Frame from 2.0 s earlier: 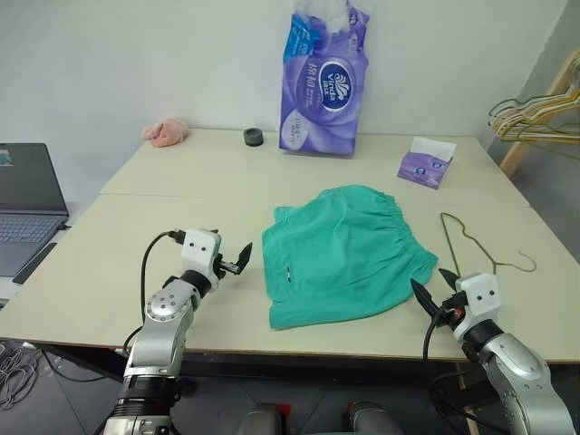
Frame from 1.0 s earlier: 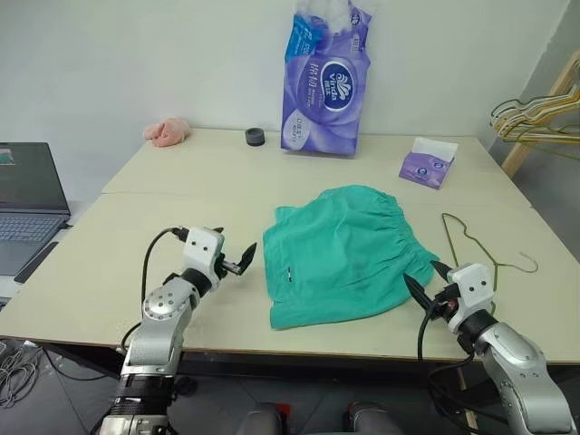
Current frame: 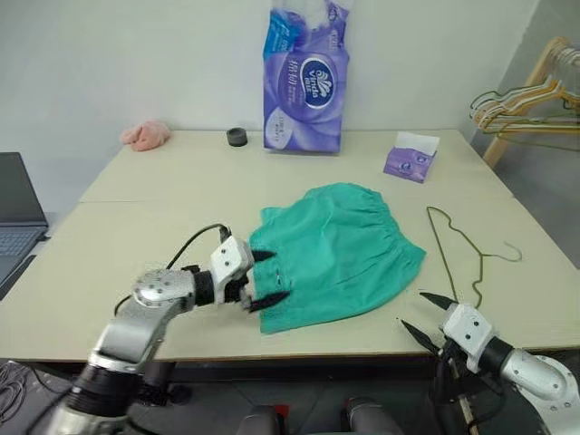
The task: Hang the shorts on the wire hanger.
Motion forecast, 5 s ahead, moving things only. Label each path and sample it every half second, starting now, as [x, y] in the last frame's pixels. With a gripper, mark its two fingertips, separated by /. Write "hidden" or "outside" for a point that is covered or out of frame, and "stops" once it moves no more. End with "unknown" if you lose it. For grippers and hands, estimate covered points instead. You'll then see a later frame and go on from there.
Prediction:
green shorts: [333, 258] [327, 256] [325, 253] [320, 237] [316, 237] [308, 242] [306, 212] [326, 68] [295, 227] [309, 227] [328, 81]
olive green wire hanger: [467, 256] [460, 253] [457, 252] [456, 251] [452, 250] [452, 250] [464, 254] [447, 239] [442, 238] [463, 246] [459, 237]
left gripper: [276, 254]/[291, 293] [282, 286]/[287, 317] [287, 300]/[291, 314] [266, 261]/[268, 265] [263, 261]/[265, 264] [240, 267]/[242, 270] [245, 198]/[246, 201] [216, 0]/[217, 0] [199, 246]/[201, 250] [205, 310]/[207, 314] outside
right gripper: [419, 293]/[401, 320] [413, 292]/[398, 321] [408, 285]/[394, 315] [402, 248]/[397, 275] [388, 240]/[388, 271] [380, 254]/[385, 264] [373, 169]/[375, 174] [421, 0]/[421, 0] [386, 238]/[386, 244] [384, 270]/[385, 280] outside

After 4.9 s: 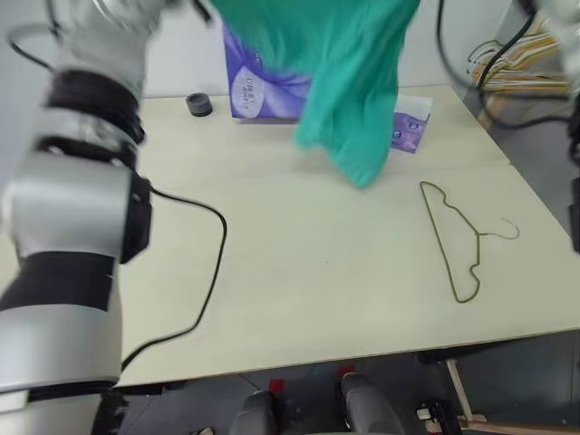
green shorts: [331, 54] [315, 188] [292, 265] [304, 281] [304, 290] [304, 291] [304, 293] [301, 294] stops
olive green wire hanger: [462, 238] [444, 233] [454, 237] [458, 239] [458, 239] [457, 240] [456, 240] [451, 239] [444, 236] [445, 233] [466, 222]
left gripper: outside [232, 194]/[234, 198] [190, 359]/[193, 363] [190, 364]/[193, 370] [191, 371]/[181, 397] [234, 322]/[228, 352] [276, 273]/[274, 306] [305, 248]/[302, 285] [314, 246]/[307, 283] [318, 245]/[312, 281] [315, 231]/[315, 266]
right gripper: outside [391, 226]/[391, 230] [379, 292]/[382, 297] [399, 339]/[401, 344] [403, 343]/[411, 362] [418, 300]/[415, 312] [432, 258]/[420, 263] [460, 250]/[434, 253] [480, 270]/[450, 274] [476, 269]/[451, 273] [475, 263]/[465, 268]

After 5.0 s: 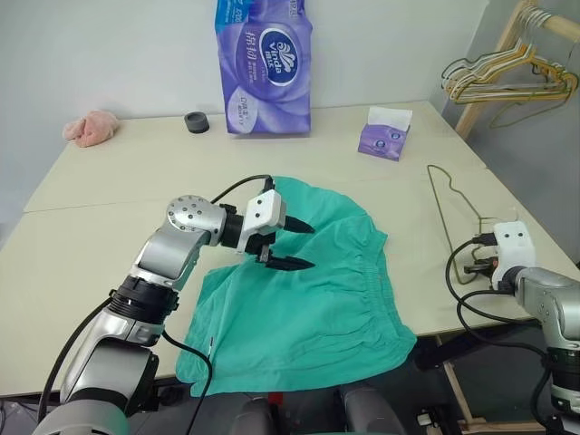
green shorts: [296, 295] [286, 295] stops
olive green wire hanger: [466, 222] [401, 178] [333, 193] [326, 197] [327, 199] [329, 204] [340, 224] [340, 228] [333, 236] [379, 249] [425, 262]
left gripper: [315, 231]/[315, 266] [259, 162]/[275, 188] [268, 218]/[270, 247] [274, 230]/[276, 245] [275, 237]/[277, 242] [274, 237]/[276, 242] [280, 242]/[282, 247] [281, 243]/[283, 248] [282, 239]/[281, 251] [276, 225]/[277, 241] [271, 211]/[273, 231]
right gripper: [475, 263]/[465, 268] [451, 195]/[452, 199] [392, 196]/[394, 200] [384, 199]/[386, 204] [392, 198]/[390, 211] [413, 198]/[398, 241] [391, 236]/[385, 274] [387, 257]/[384, 265] [379, 269]/[377, 275] [411, 298]/[409, 303] [443, 327]/[440, 332]

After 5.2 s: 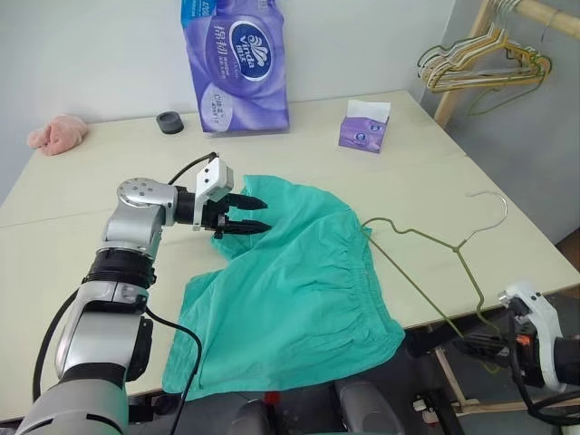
olive green wire hanger: [444, 267] [453, 286] [444, 292] [438, 286] [417, 282] [397, 266] [396, 239] [369, 230] [335, 226] [326, 226] [325, 215]
left gripper: [268, 206]/[272, 227] [285, 222]/[285, 245] [278, 233]/[276, 258] [277, 236]/[275, 262] [276, 231]/[275, 257] [277, 224]/[275, 249] [276, 206]/[279, 230] [280, 193]/[278, 225] [291, 207]/[280, 244] [282, 220]/[282, 249] [281, 240]/[283, 243]
right gripper: [456, 339]/[453, 343] [459, 360]/[457, 364] [450, 362]/[448, 366] [443, 354]/[440, 358] [425, 348]/[422, 352] [401, 329]/[399, 334] [405, 299]/[402, 303] [399, 281]/[397, 285] [384, 265]/[383, 270] [381, 259]/[379, 264] [398, 248]/[394, 259]

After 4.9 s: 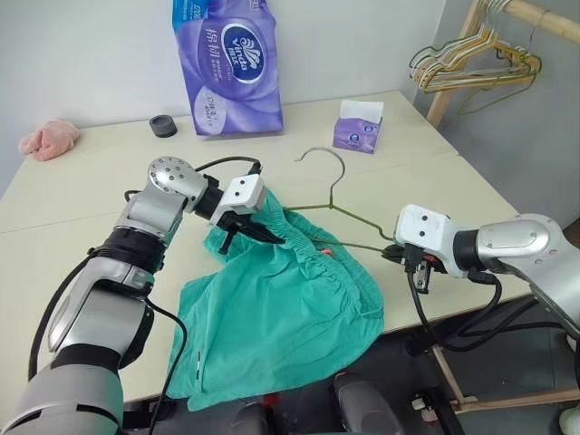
green shorts: [273, 299] [271, 300] [265, 296] [264, 295] [270, 294] [295, 287] [318, 282] [324, 281] [333, 281] [344, 276] [356, 273]
olive green wire hanger: [326, 215] [322, 215] [312, 205] [306, 198] [308, 193] [316, 168] [308, 198] [308, 213] [324, 220] [335, 220] [346, 216]
left gripper: [283, 238]/[285, 242] [275, 246]/[277, 249] [269, 239]/[271, 241] [265, 232]/[266, 235] [265, 230]/[267, 233] [269, 220]/[270, 224] [259, 240]/[261, 244] [260, 245]/[262, 248] [278, 251]/[280, 254] [289, 248]/[291, 251] [306, 250]/[308, 253]
right gripper: [383, 249]/[381, 256] [456, 241]/[449, 271] [397, 288]/[384, 311] [368, 292]/[352, 304] [363, 288]/[360, 291] [395, 264]/[392, 267] [419, 255]/[417, 258] [412, 250]/[411, 254] [386, 227]/[384, 232] [372, 230]/[370, 235] [401, 212]/[386, 245]

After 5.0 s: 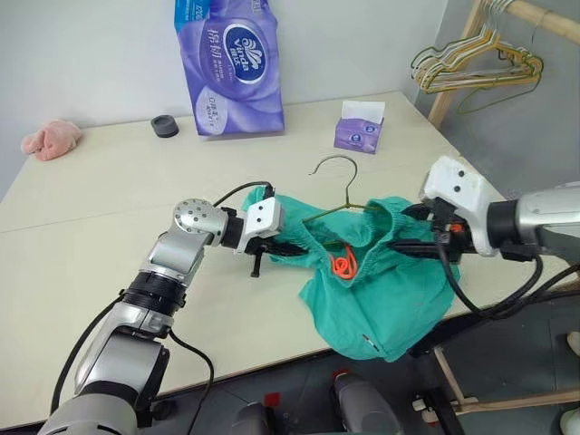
olive green wire hanger: [346, 216] [344, 210] [343, 227] [343, 229] [343, 229] [338, 233] [337, 222] [343, 216] [344, 215] stops
left gripper: [306, 250]/[308, 253] [305, 250]/[307, 253] [301, 260]/[303, 263] [301, 262]/[303, 265] [302, 262]/[304, 265] [297, 257]/[299, 260] [281, 216]/[281, 252] [271, 201]/[272, 240] [267, 202]/[269, 236] [264, 203]/[267, 231] [261, 200]/[265, 228]
right gripper: [401, 212]/[386, 245] [417, 208]/[401, 247] [441, 204]/[430, 248] [440, 228]/[430, 273] [424, 237]/[420, 265] [419, 248]/[418, 256] [419, 245]/[418, 252] [427, 241]/[426, 248] stops

